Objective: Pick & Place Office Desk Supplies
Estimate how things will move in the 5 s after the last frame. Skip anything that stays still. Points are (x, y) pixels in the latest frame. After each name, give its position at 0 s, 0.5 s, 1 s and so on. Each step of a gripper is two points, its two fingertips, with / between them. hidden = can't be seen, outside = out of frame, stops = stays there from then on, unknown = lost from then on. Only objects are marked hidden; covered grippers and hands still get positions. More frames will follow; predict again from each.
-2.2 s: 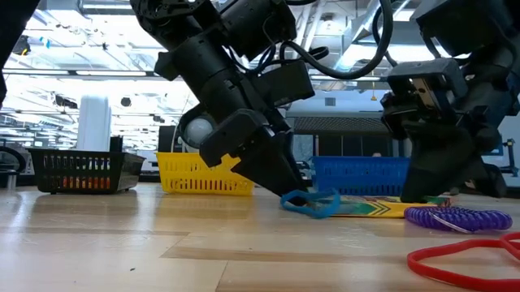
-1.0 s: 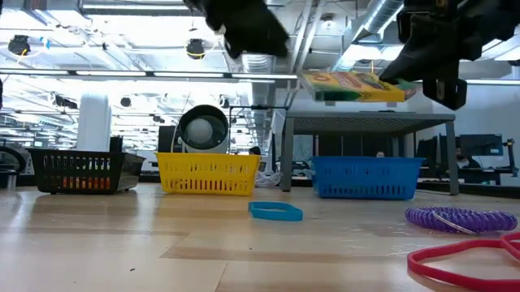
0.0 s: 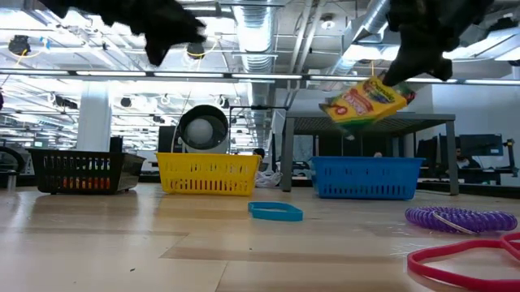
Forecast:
yellow Crayola box: (366, 104) (364, 130) (348, 119) (351, 135) (353, 141) (355, 144) hidden hidden hidden hidden hidden
blue plastic basket: (366, 177) (365, 177) (357, 177) (357, 177) (353, 177) (348, 176) stops
robot's left gripper: (206, 35)/(206, 24) (223, 19)/(222, 7) (225, 29)/(225, 19) (225, 29)/(225, 19) (225, 29)/(225, 19) (225, 29)/(225, 19) (225, 29)/(225, 19) (222, 18)/(219, 7) (218, 30)/(214, 19) (215, 29)/(211, 17) (214, 32)/(210, 21)
robot's right gripper: (384, 86)/(384, 86) (381, 118)/(381, 118) (360, 90)/(360, 90) (365, 113)/(365, 113) (364, 130)/(364, 130) (370, 130)/(370, 130) (359, 129)/(370, 133) (354, 87)/(363, 98) (381, 33)/(377, 52) (434, 124)/(425, 135) (440, 191)/(432, 188)

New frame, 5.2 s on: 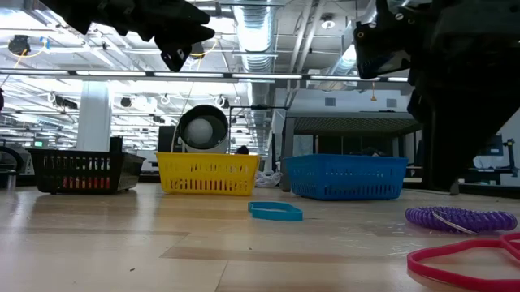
purple coil keychain: (461, 219) (461, 219) (461, 219) (461, 219) (459, 214) (439, 175) (367, 67) (305, 29) (276, 17) (262, 15) (260, 17)
robot's left gripper: (214, 33)/(209, 21) (212, 37)/(208, 25) (212, 37)/(208, 25) (212, 37)/(208, 25) (212, 37)/(208, 25) (213, 37)/(208, 25) (222, 32)/(220, 22) (249, 40)/(245, 23) (257, 36)/(251, 3) (258, 26)/outside (256, 13)/(255, 11)
robot's right gripper: (439, 190)/(431, 187) (438, 190)/(433, 188) (453, 229)/(449, 226) (451, 236)/(450, 233) (443, 230)/(443, 230) (437, 169)/(437, 169) (359, 53)/(359, 53) (307, 26)/(307, 26) (277, 14)/(277, 14) (263, 14)/(263, 14) (258, 12)/(258, 12)

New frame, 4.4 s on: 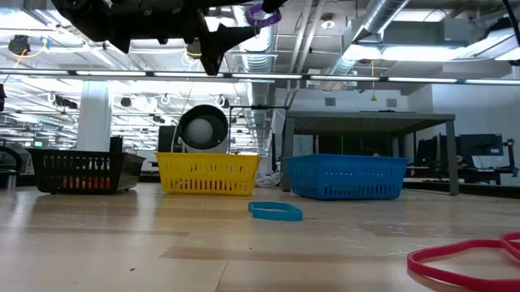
purple coil keychain: (263, 15) (259, 17) (261, 19) (244, 27) (173, 31) (124, 85) (93, 139) (90, 149) (87, 158) (85, 166) (85, 166)
robot's left gripper: (258, 28)/outside (256, 15)/(255, 8) (255, 12)/(255, 11) (251, 26)/(251, 25) (170, 18)/(170, 18) (128, 81)/(128, 81) (98, 136)/(98, 136) (97, 143)/(97, 142) (109, 136)/(110, 129) (207, 30)/(194, 8) (216, 96)/(190, 91)
robot's right gripper: (265, 13)/(265, 13) (258, 12)/(258, 12) (255, 11)/(259, 12) outside outside (379, 9)/(386, 26) (372, 25)/(377, 39) (370, 27)/(375, 40) (373, 23)/(377, 36) (372, 16)/(376, 30) (372, 14)/(375, 29)

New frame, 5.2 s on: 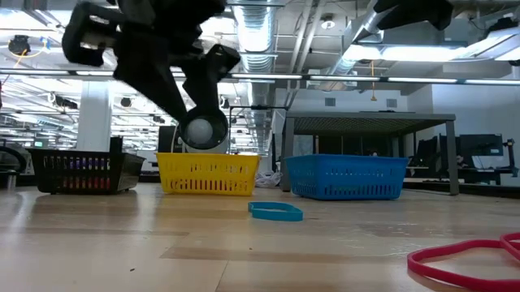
blue rubber band: (275, 211) (275, 211) (275, 211) (275, 211) (275, 211) (275, 211) (273, 207) (270, 196) (263, 165) (240, 153) (218, 142)
robot's left gripper: (215, 118)/(187, 117) (245, 142)/(212, 150) (263, 175)/(231, 190) (256, 193)/(241, 200) (253, 197)/(249, 198) (259, 199)/(241, 207) (247, 207)/(246, 208) (243, 200)/(243, 200) (246, 144)/(246, 144) (254, 61)/(254, 61) (224, 81)/(224, 81)
robot's right gripper: (374, 12)/(377, 27) (375, 11)/(378, 27) (368, 24)/(372, 39) (362, 16)/(366, 34) (363, 3)/(366, 24) outside/(362, 17) outside/(361, 14) outside/(362, 13) outside/(362, 12) outside/(362, 7) outside/(359, 0)

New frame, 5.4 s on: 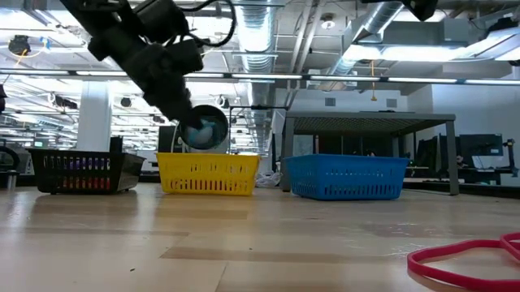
robot's left gripper: (201, 126)/(201, 126) (197, 154)/(197, 154) (200, 157)/(200, 155) (201, 158)/(202, 153) (218, 61)/(215, 43) (214, 18)/outside (218, 42)/(207, 22) (221, 42)/(211, 22) stops
robot's right gripper: outside outside outside outside outside outside outside/(512, 75) outside outside outside outside

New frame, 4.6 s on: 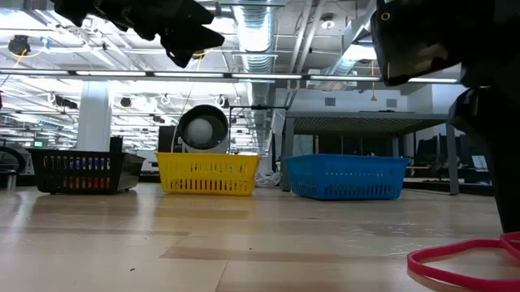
large red rubber band: (483, 262) (490, 260) (504, 233) (455, 49) hidden hidden hidden hidden hidden hidden hidden
robot's left gripper: (223, 39)/(213, 19) (223, 40)/(213, 20) (222, 40)/(212, 20) (226, 32)/(216, 11) outside outside outside outside outside outside outside
robot's right gripper: outside outside outside (439, 24)/(439, 24) outside outside outside outside outside outside outside

